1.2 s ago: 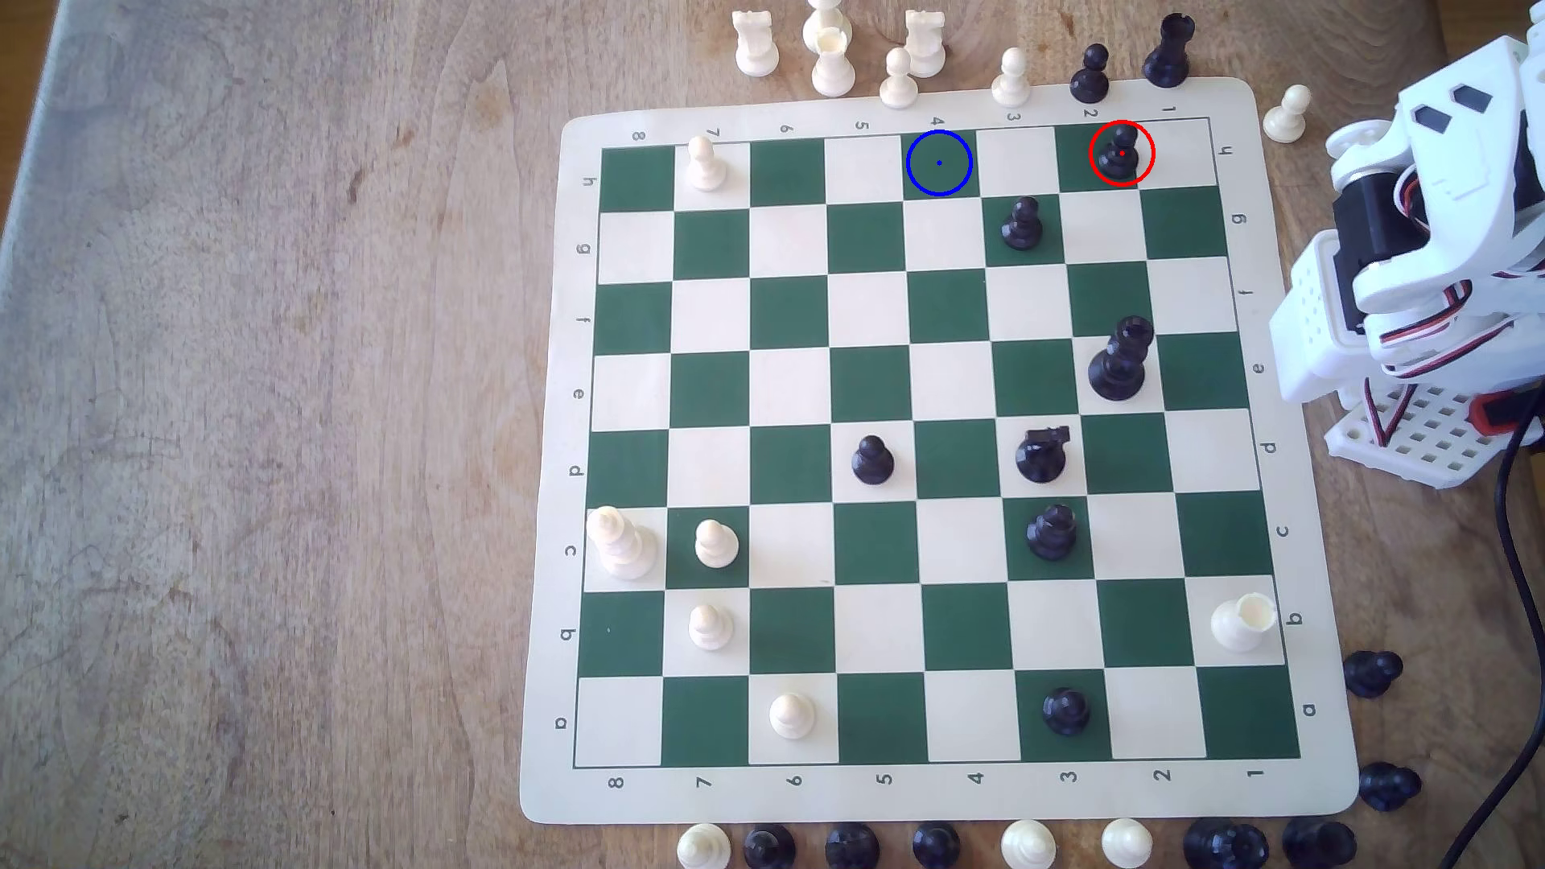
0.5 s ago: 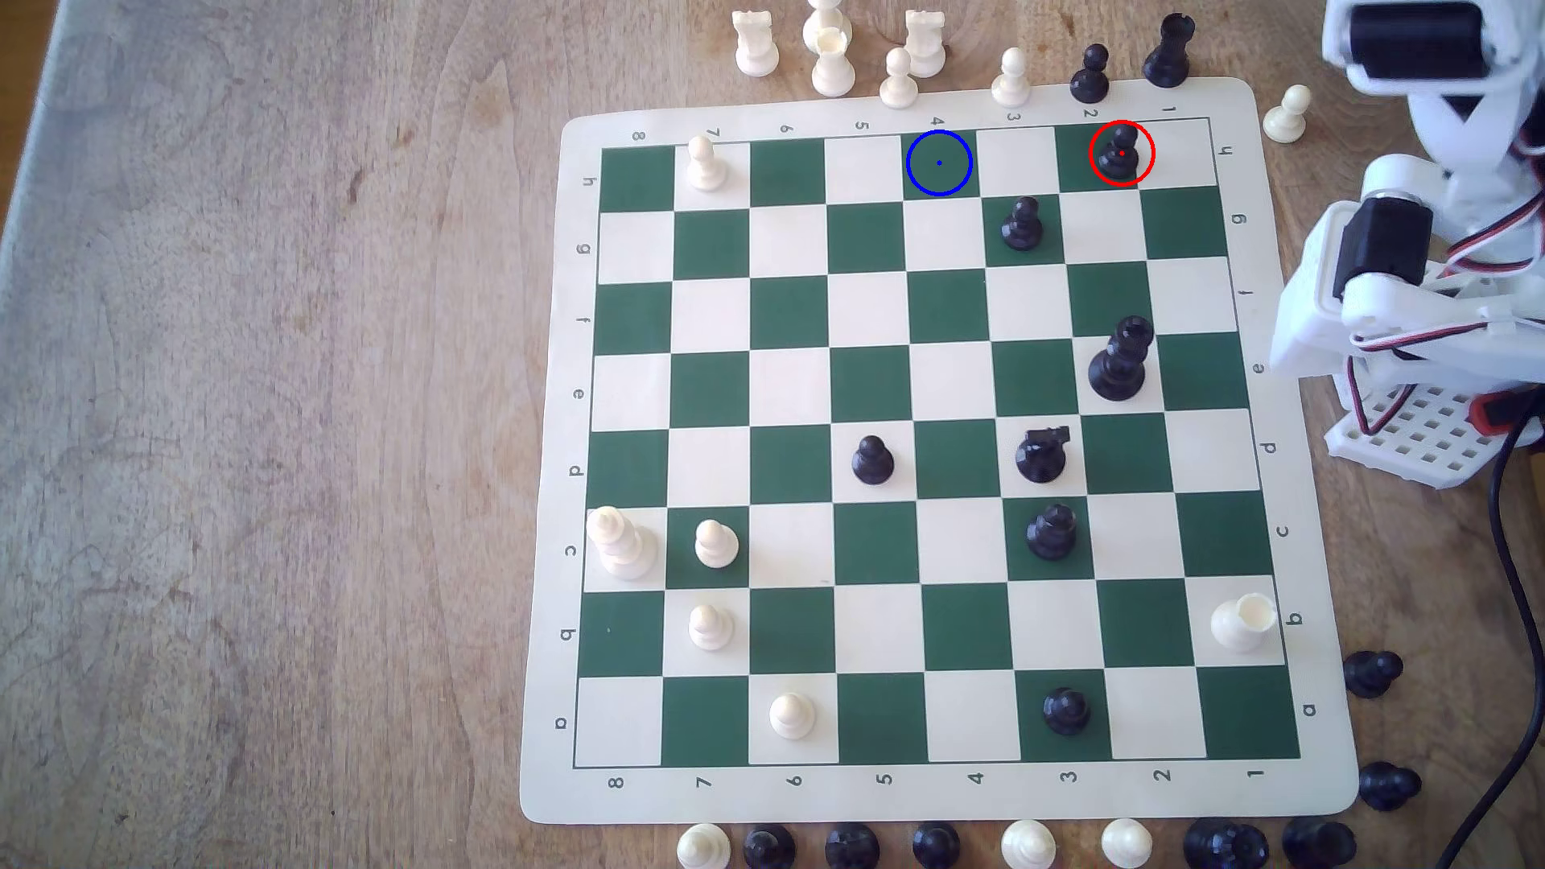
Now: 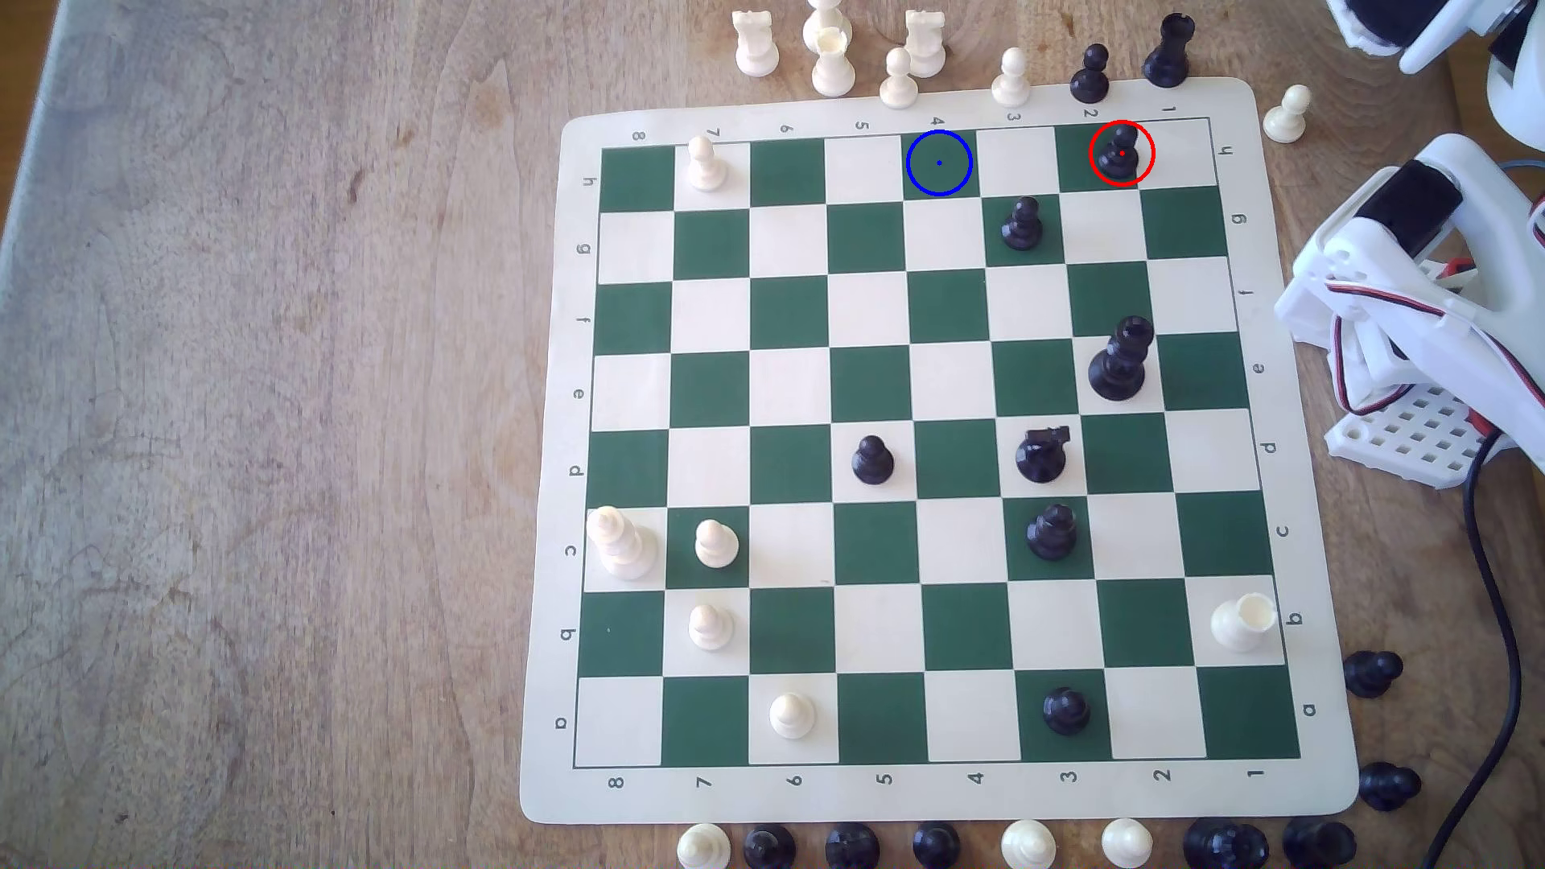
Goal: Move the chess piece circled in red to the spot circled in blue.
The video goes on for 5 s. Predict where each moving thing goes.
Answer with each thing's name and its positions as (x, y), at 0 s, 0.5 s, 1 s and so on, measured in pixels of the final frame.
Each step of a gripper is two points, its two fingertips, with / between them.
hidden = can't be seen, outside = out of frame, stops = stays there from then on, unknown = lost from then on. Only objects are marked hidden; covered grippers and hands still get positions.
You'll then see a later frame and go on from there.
black chess pawn: (1118, 152) (1118, 152) (1118, 152) (1118, 152) (1118, 152) (1118, 152) (1118, 152) (1118, 152) (1120, 152) (1125, 152) (1091, 127)
gripper: outside (1209, 6)/(1212, 4) (1160, 85)/(1194, 57) (1134, 112)/(1160, 88) (1115, 127)/(1134, 108) (1092, 133)/(1111, 113) (1090, 131)/(1109, 112) (1087, 132)/(1105, 112) (1102, 144)/(1117, 128) (1105, 152)/(1114, 142) (1066, 120)/(1073, 108)

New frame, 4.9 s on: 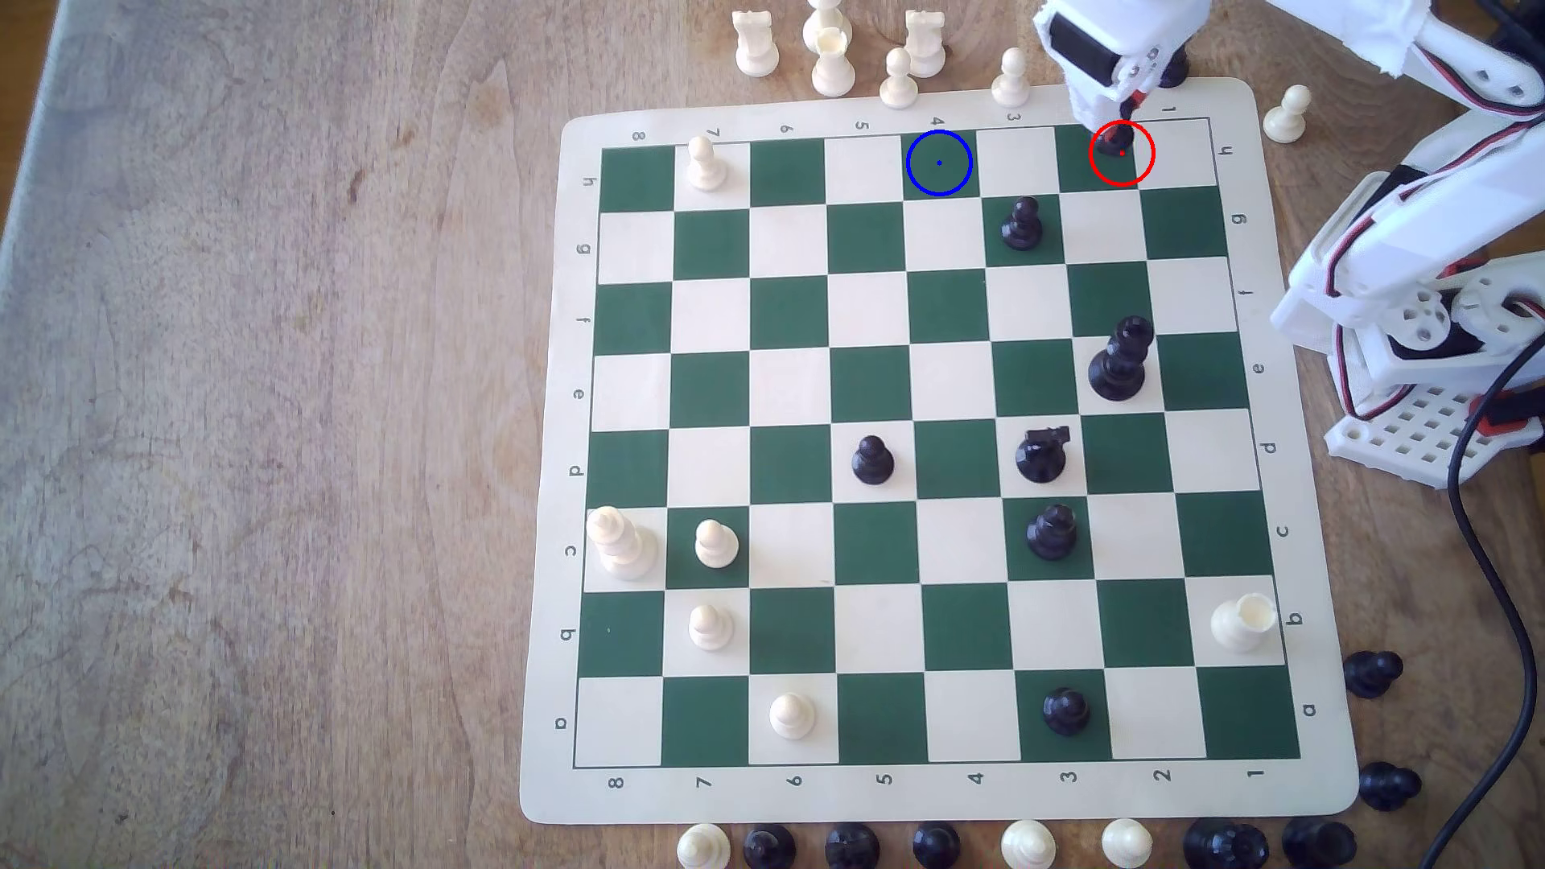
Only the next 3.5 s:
black chess pawn: (1115, 130) (1005, 124) (948, 149) (937, 164) stops
gripper: (1094, 128)/(1102, 117) (984, 125)/(991, 113) (930, 161)/(936, 150) (916, 175)/(922, 164) (925, 167)/(931, 156) (923, 171)/(929, 160) (929, 164)/(943, 138) (936, 147)/(959, 100)

